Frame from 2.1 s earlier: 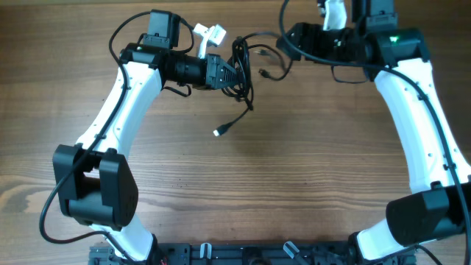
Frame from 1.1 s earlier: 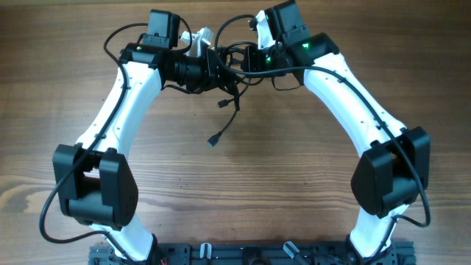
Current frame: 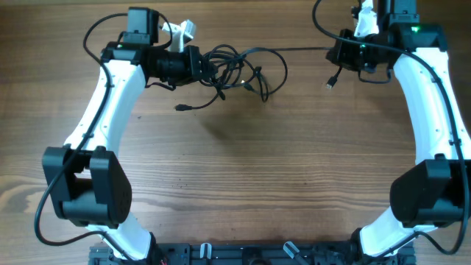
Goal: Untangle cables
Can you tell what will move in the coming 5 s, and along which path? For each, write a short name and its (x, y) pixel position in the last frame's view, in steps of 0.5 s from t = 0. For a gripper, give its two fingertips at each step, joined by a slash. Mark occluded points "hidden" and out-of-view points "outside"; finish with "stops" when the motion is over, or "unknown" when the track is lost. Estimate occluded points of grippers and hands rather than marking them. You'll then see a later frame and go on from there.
tangled black cable bundle: (240, 71) (236, 65) (233, 60) (231, 51) (232, 53) (246, 61) (254, 68) (263, 80) (261, 81) (259, 81) (256, 82)
robot's left gripper: (215, 70)/(215, 70) (219, 60)/(219, 61) (226, 58)/(226, 58) (222, 49)/(222, 49) (226, 50)/(226, 50) (246, 59)/(247, 59) (248, 64)/(249, 64) (254, 76)/(254, 77) (251, 76)/(251, 77) (249, 77)/(250, 77) (248, 76)/(254, 81)
robot's right gripper: (327, 55)/(330, 57) (301, 48)/(318, 47) (249, 66)/(264, 68) (258, 89)/(258, 89) (259, 60)/(260, 60) (250, 50)/(272, 54) (266, 37)/(284, 36) (250, 46)/(262, 49) (248, 52)/(259, 55) (244, 54)/(253, 56) (245, 57)/(245, 57)

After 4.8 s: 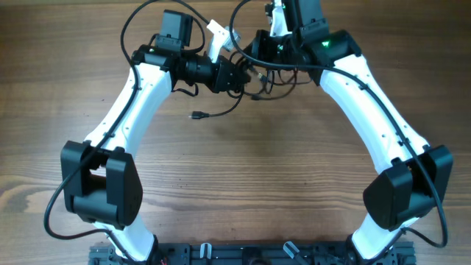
tangled black cable bundle: (258, 81) (255, 82) (258, 80) (261, 69) (269, 81) (274, 95) (279, 69) (281, 53) (283, 50) (269, 38) (280, 67)
robot's left gripper: (249, 77)/(250, 78) (248, 76)/(254, 81) (246, 77)/(248, 78) (244, 76)/(244, 76) (246, 88)/(246, 88) (255, 101)/(255, 101) (257, 67)/(257, 67) (265, 47)/(265, 47) (265, 46)/(265, 46) (250, 33)/(251, 33) (262, 54)/(263, 54)
robot's right gripper: (245, 54)/(246, 54) (246, 57)/(246, 57) (245, 61)/(245, 61) (278, 36)/(278, 36) (293, 32)/(293, 32) (324, 4)/(329, 7) (304, 31)/(318, 31) (292, 47)/(307, 46) (296, 48)/(297, 48) (288, 73)/(301, 73) (303, 37)/(317, 33)

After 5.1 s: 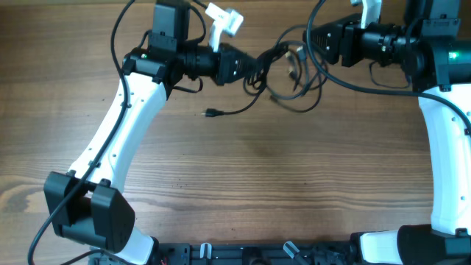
tangled black cable bundle: (284, 75) (286, 75) (294, 68) (310, 79) (316, 92) (314, 97) (311, 91) (285, 84) (286, 88) (298, 96) (305, 104)
robot's left gripper: (259, 66)/(259, 66) (264, 71)/(264, 71) (270, 66)/(270, 67) (288, 79)/(288, 79) (286, 84)/(286, 85) (285, 85)/(285, 85) (280, 88)/(280, 88) (268, 81)/(268, 81) (266, 89)/(266, 89) (278, 86)/(278, 86) (282, 89)/(282, 89)
robot's right gripper: (304, 36)/(318, 30) (305, 41)/(320, 34) (301, 34)/(316, 26) (300, 34)/(318, 25) (294, 54)/(299, 49) (290, 63)/(298, 58) (293, 59)/(293, 59) (305, 17)/(305, 17) (331, 22)/(347, 27) (296, 50)/(313, 43) (294, 60)/(307, 55)

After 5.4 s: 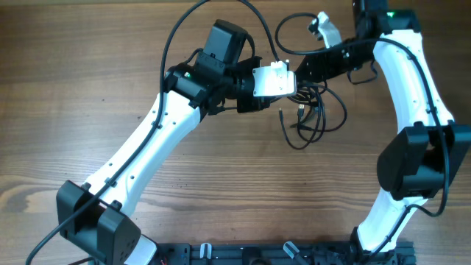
tangled black cable bundle: (311, 110) (298, 123) (286, 135) (282, 134) (286, 108) (307, 83) (306, 87) (300, 96) (297, 101) (317, 92) (316, 98)
robot's left gripper: (283, 90)/(283, 90) (283, 90)/(283, 90) (282, 90)/(282, 90) (283, 89)/(283, 90) (275, 90)/(275, 90) (262, 89)/(262, 89) (259, 69)/(285, 76) (264, 55)/(285, 63) (266, 56)/(293, 59) (248, 81)/(266, 80) (240, 79)/(260, 77)
robot's right gripper: (295, 77)/(307, 73) (292, 94)/(305, 92) (276, 106)/(289, 104) (274, 113)/(279, 114) (292, 75)/(292, 75) (362, 24)/(363, 24) (329, 48)/(330, 48) (326, 48)/(326, 47) (326, 47)/(326, 47) (350, 41)/(350, 41) (334, 62)/(334, 62)

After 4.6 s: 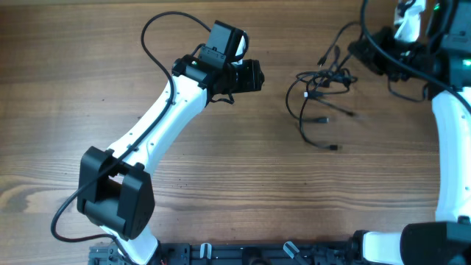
tangled black cable bundle: (322, 90) (315, 100) (296, 116) (284, 127) (284, 129) (284, 129) (286, 124) (291, 118) (296, 119) (301, 122) (295, 115)
robot's left gripper: (244, 80)/(263, 78) (235, 77)/(256, 75) (180, 59)/(199, 51) (196, 56)/(216, 51) (191, 62)/(212, 56) (181, 62)/(203, 55) (201, 66)/(224, 62) (227, 69)/(249, 68) (288, 101)/(305, 114) (287, 111)/(302, 124) (296, 120)/(296, 120)
robot's right gripper: (348, 51)/(348, 52) (320, 65)/(320, 65) (281, 113)/(295, 107) (261, 133)/(277, 118) (267, 103)/(293, 92) (271, 120)/(288, 109) (278, 108)/(278, 108) (333, 53)/(334, 53) (349, 69)/(349, 69) stops

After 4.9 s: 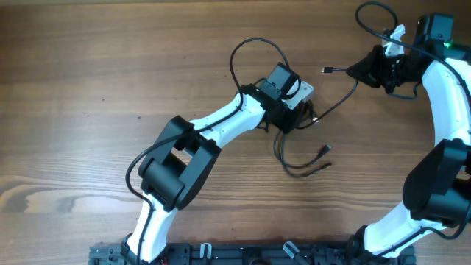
tangled black cable bundle: (299, 124) (278, 80) (256, 52) (250, 54) (266, 63) (275, 64) (284, 65) (369, 81) (315, 83) (288, 97) (286, 95)
robot's left gripper: (294, 119)/(298, 122) (268, 77)/(268, 77) (236, 38)/(236, 38) (240, 42)/(240, 42) (264, 50)/(265, 50) (266, 51)/(266, 51) (253, 54)/(253, 54) (242, 53)/(242, 53) (224, 48)/(228, 47) (245, 54)/(262, 60) (269, 76)/(288, 75)
robot's right gripper: (348, 71)/(349, 71) (354, 75)/(354, 76) (379, 84)/(379, 85) (339, 57)/(355, 61) (292, 47)/(306, 41) (278, 42)/(289, 41) (343, 41)/(343, 41) (412, 59)/(412, 59) (335, 51)/(336, 51) (313, 57)/(313, 57) (313, 58)/(313, 58)

